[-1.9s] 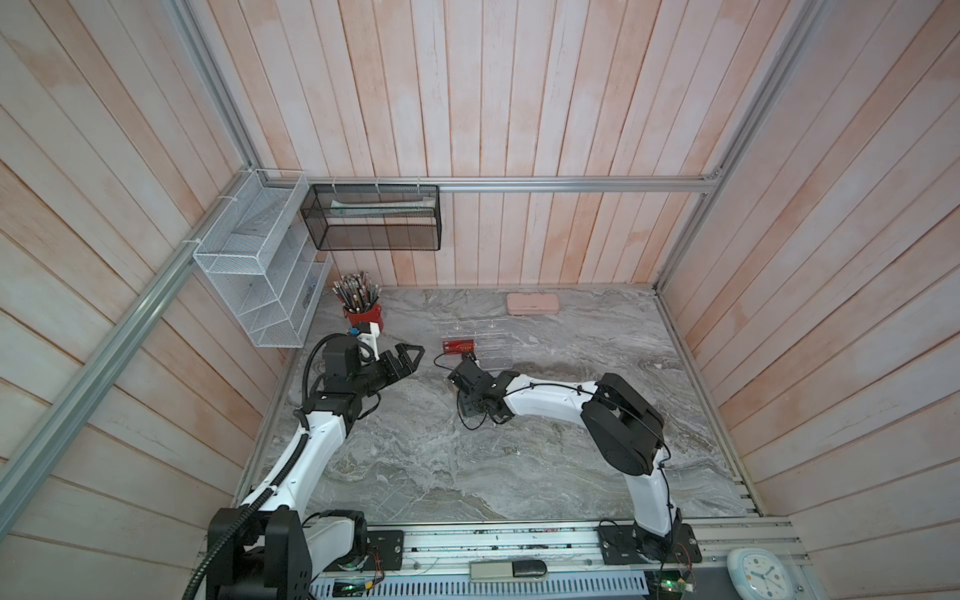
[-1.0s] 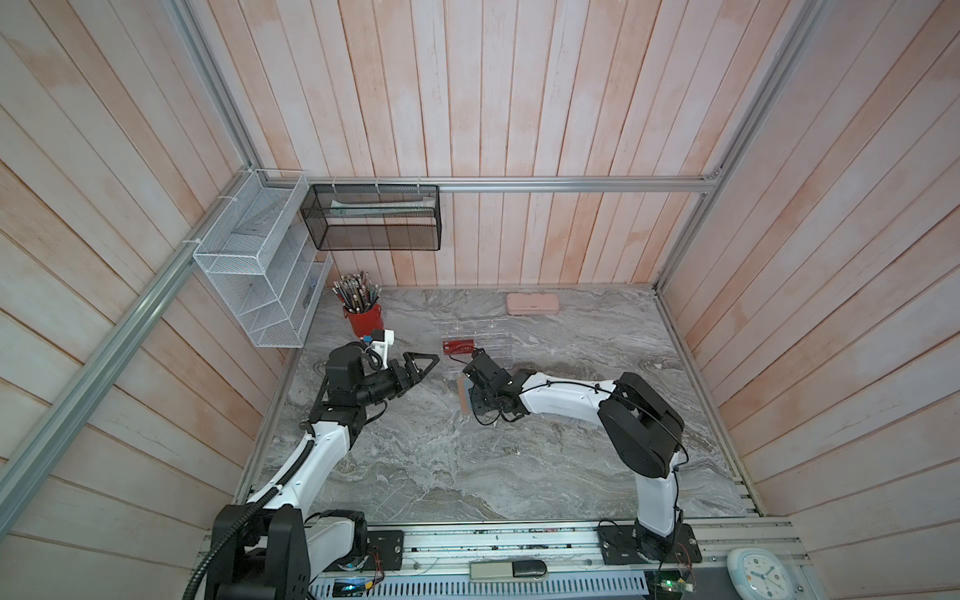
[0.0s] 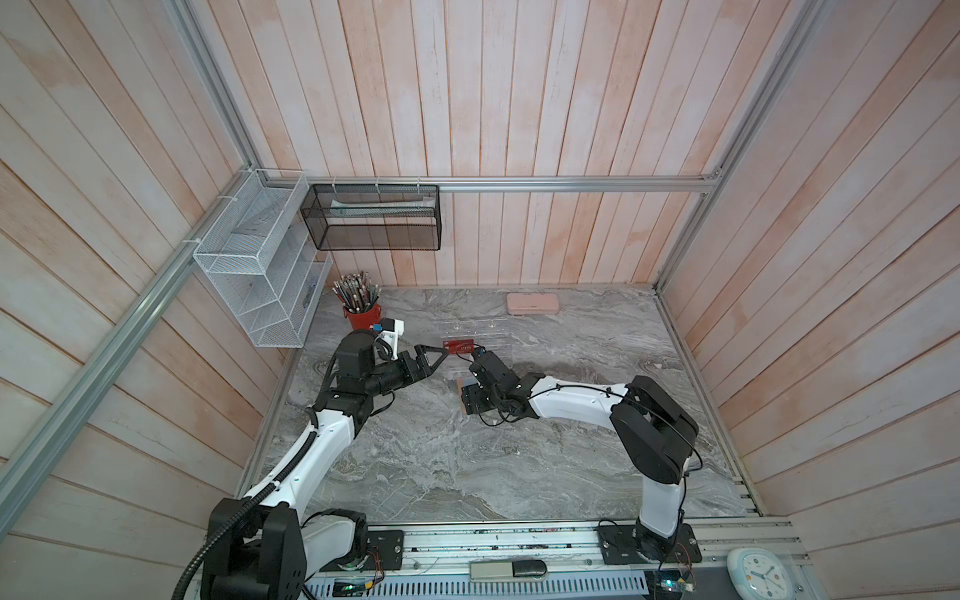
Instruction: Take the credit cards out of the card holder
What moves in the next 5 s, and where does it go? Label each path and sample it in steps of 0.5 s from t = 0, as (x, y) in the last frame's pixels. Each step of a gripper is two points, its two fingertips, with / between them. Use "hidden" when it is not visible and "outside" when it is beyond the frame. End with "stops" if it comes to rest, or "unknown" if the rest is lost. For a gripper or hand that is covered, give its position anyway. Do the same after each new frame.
robot's left gripper: (427, 363)/(447, 352) (408, 360)/(430, 349) (407, 365)/(428, 357) (412, 379)/(429, 367) (438, 384)/(452, 369) (455, 385)/(469, 369) (455, 382)/(469, 367) (458, 383)/(472, 368) (461, 384)/(475, 369) (460, 388)/(474, 372) (459, 393)/(474, 376)
robot's right gripper: (463, 397)/(488, 390) (466, 394)/(491, 387) (468, 392)/(488, 386) (473, 391)/(486, 387) stops

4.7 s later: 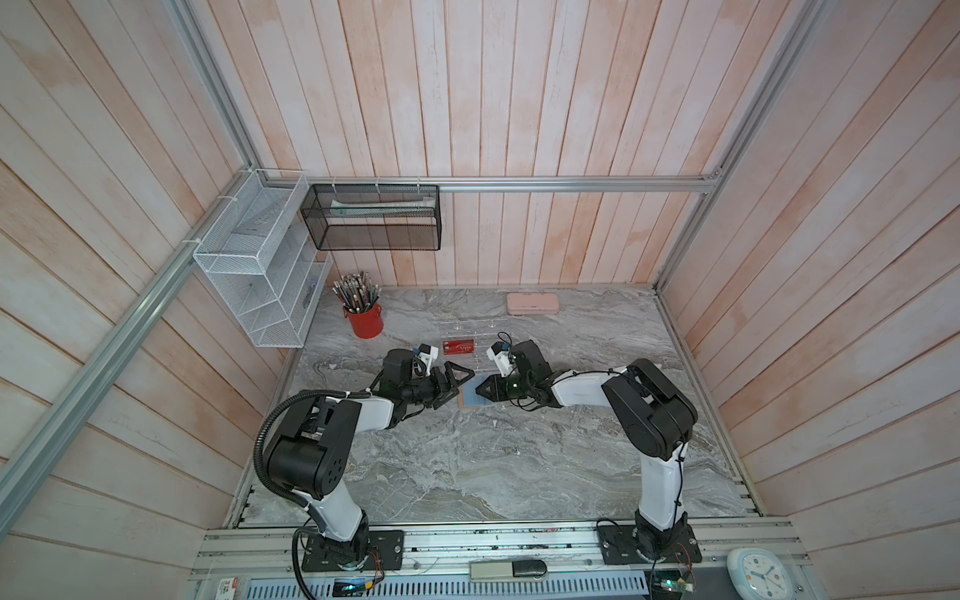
robot's right gripper: (476, 391)/(480, 390) (476, 390)/(481, 390) (478, 389)/(490, 388) (485, 390)/(502, 388) stops

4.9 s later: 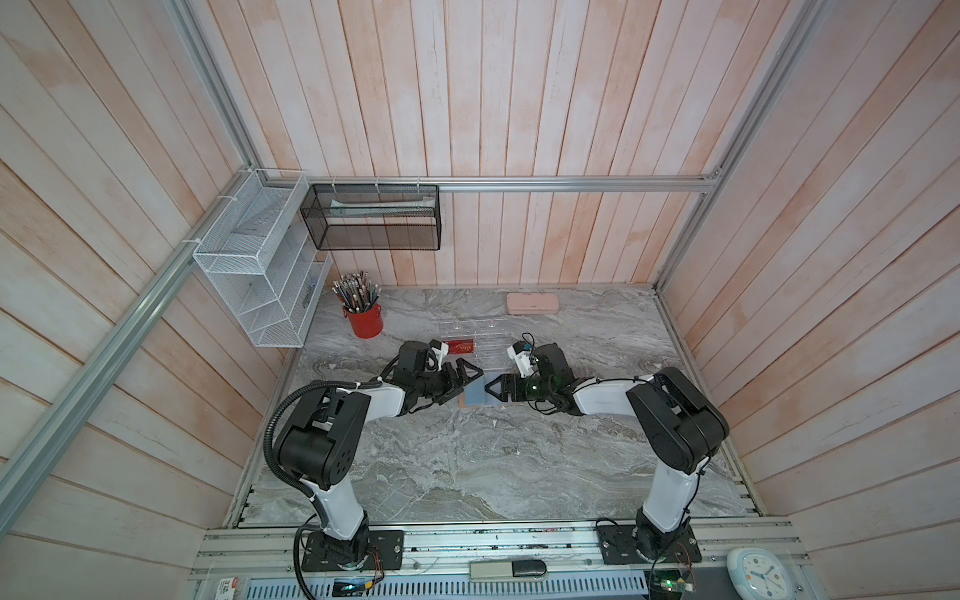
tan card holder with clear sleeves: (483, 388) (485, 388) (486, 388) (488, 387) (491, 387) (494, 387) (497, 387) (500, 387) stops
robot's left gripper: (464, 389)/(483, 373) (464, 391)/(483, 375) (467, 391)/(486, 376) (468, 390)/(487, 374) (472, 389)/(491, 373) (475, 391)/(493, 374) (479, 390)/(497, 373) (481, 389)/(498, 372) (484, 389)/(501, 371) stops

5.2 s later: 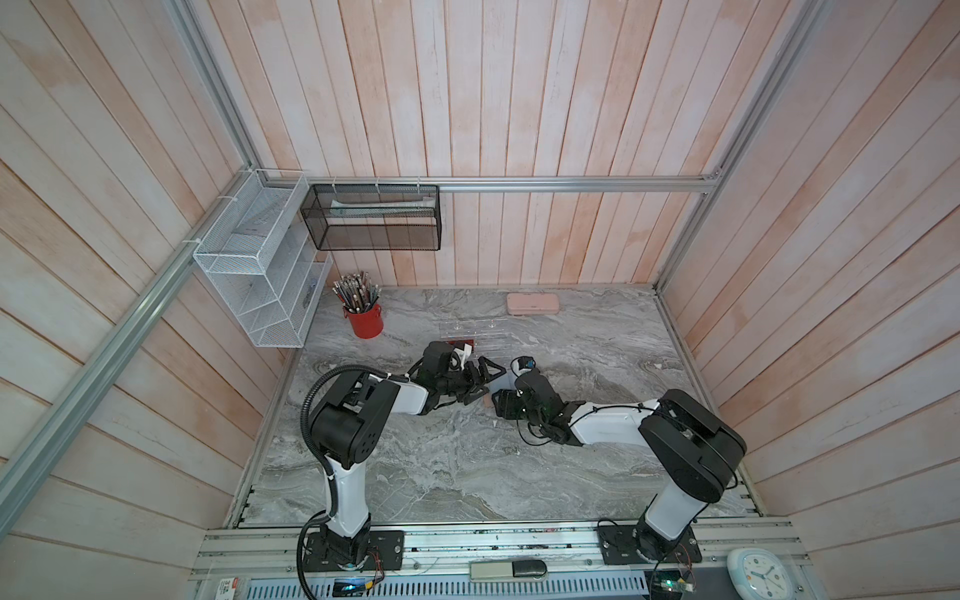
robot's left gripper: (489, 389)/(505, 371) (490, 390)/(506, 372) (490, 389)/(507, 371) (491, 388)/(507, 370) (492, 388)/(508, 370) (496, 385)/(512, 367) (506, 378)/(522, 360) (516, 382)/(532, 364) (515, 382)/(531, 363) (503, 373)/(517, 354) (506, 379)/(521, 361)
robot's right gripper: (493, 396)/(514, 396) (499, 393)/(512, 394) (501, 393)/(512, 395) (502, 393)/(509, 395) (501, 394)/(507, 395) (503, 390)/(513, 392) (519, 387)/(539, 391) (526, 398)/(546, 402) (524, 399)/(543, 402) (516, 395)/(532, 399) (516, 383)/(531, 388)

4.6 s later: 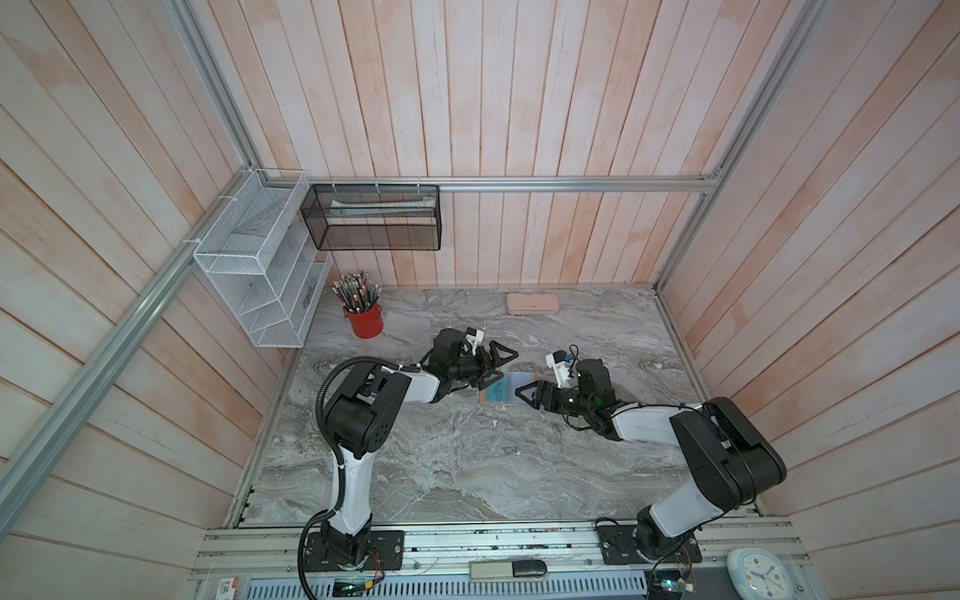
robot's left gripper: (503, 374)/(517, 355) (502, 382)/(516, 363) (483, 378)/(496, 358) (477, 378)/(490, 358) (474, 384)/(487, 364) (478, 390)/(489, 368) stops
robot's right gripper: (517, 391)/(532, 395) (516, 380)/(530, 386) (510, 369)/(523, 375) (504, 374)/(517, 380) (495, 385)/(507, 391) (496, 390)/(509, 397) (494, 393)/(506, 397) (490, 392)/(499, 395) stops

